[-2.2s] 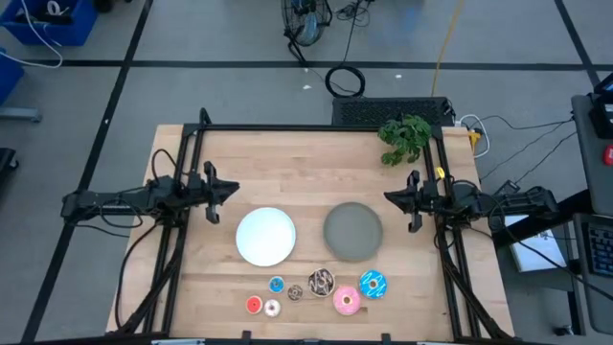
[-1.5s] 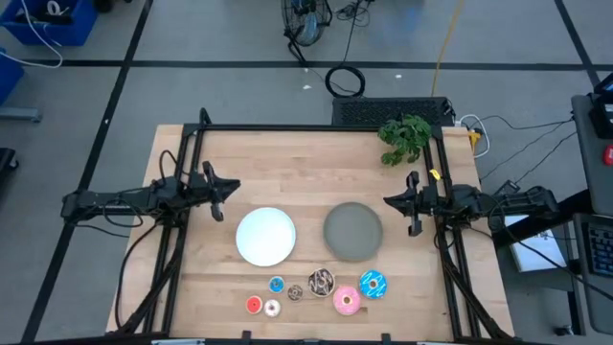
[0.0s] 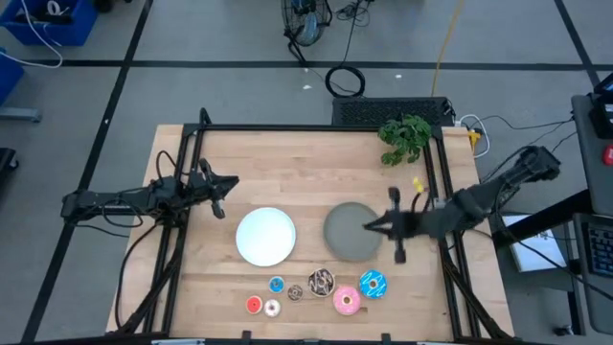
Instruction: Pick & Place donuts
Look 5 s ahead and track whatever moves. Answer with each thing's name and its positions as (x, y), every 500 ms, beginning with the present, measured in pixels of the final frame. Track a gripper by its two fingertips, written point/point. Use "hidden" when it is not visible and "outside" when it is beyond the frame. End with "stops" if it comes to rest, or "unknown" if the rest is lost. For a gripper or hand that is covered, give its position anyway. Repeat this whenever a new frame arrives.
large blue donut: (373, 284) (373, 284) (373, 284) (373, 284) (373, 284) (373, 284) (374, 284) (375, 284) (376, 284) (383, 259) (390, 231)
robot's right gripper: (363, 227)/(363, 227) (371, 252)/(371, 252) (384, 254)/(384, 254) (376, 274)/(376, 274) (374, 282)/(375, 271) (373, 283)/(375, 269) (372, 283)/(374, 270) (375, 284)/(378, 273) (376, 282)/(377, 281) (381, 261)/(381, 261) (391, 219)/(391, 218)

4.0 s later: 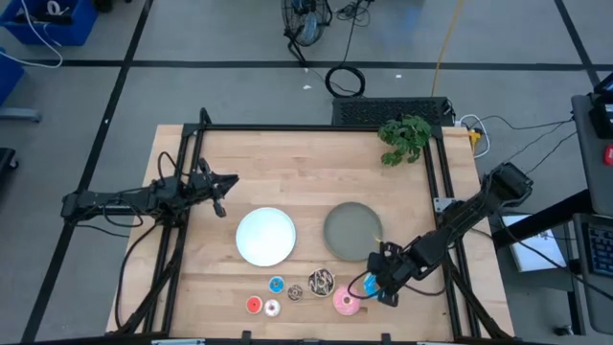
large blue donut: (376, 284) (383, 259) (390, 231) (373, 217) (359, 217) (358, 219) (357, 222) (354, 220) stops
robot's right gripper: (376, 282)/(377, 281) (381, 261)/(381, 261) (391, 219)/(391, 218) (375, 216)/(376, 215) (354, 205)/(354, 204) (355, 216)/(355, 216) (356, 219)/(356, 217) (355, 218)/(355, 210) (352, 215)/(353, 206) (346, 212)/(345, 205) (364, 218)/(364, 217)

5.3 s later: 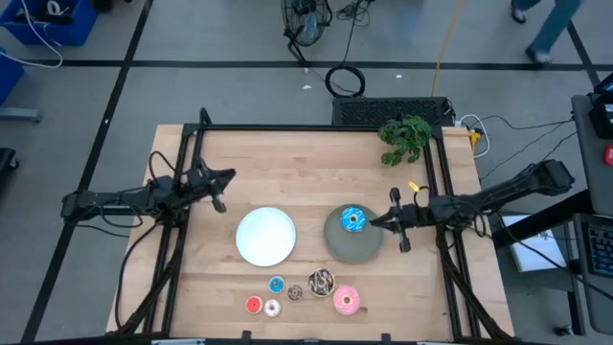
robot's right gripper: (369, 223)/(369, 222) (371, 227)/(371, 227) (358, 227)/(358, 227) (334, 247)/(334, 247) (327, 271)/(327, 271) (326, 279)/(325, 267) (334, 288)/(333, 275) (341, 296)/(340, 283) (344, 299)/(342, 284) stops

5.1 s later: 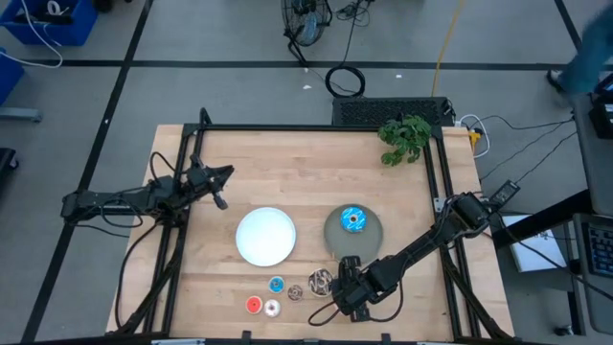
large pink donut: hidden hidden hidden hidden (371, 272) (379, 252) (379, 243) (372, 240) (366, 237) stops
robot's right gripper: (346, 300)/(344, 285) (346, 297)/(344, 288) (350, 292)/(350, 291) (353, 289)/(353, 288) (370, 272)/(370, 272) (383, 248)/(383, 247) (381, 237)/(382, 236) (374, 229)/(374, 229) (365, 234)/(365, 234) (367, 238)/(367, 237) (364, 239)/(365, 235)

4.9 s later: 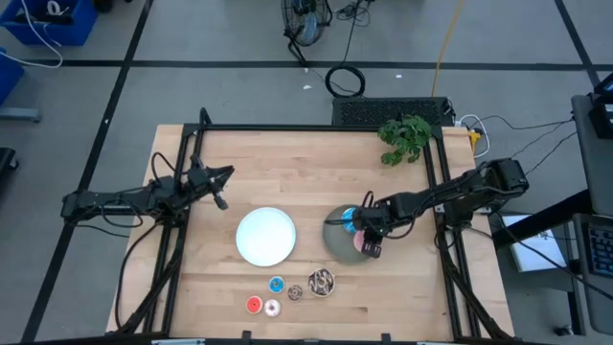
robot's right gripper: (364, 238)/(365, 236) (360, 240)/(362, 233) (362, 245)/(364, 236) (361, 245)/(365, 230) (357, 240)/(359, 225) (363, 220)/(363, 219) (370, 218)/(370, 218) (387, 214)/(387, 214) (384, 221)/(384, 221) stops

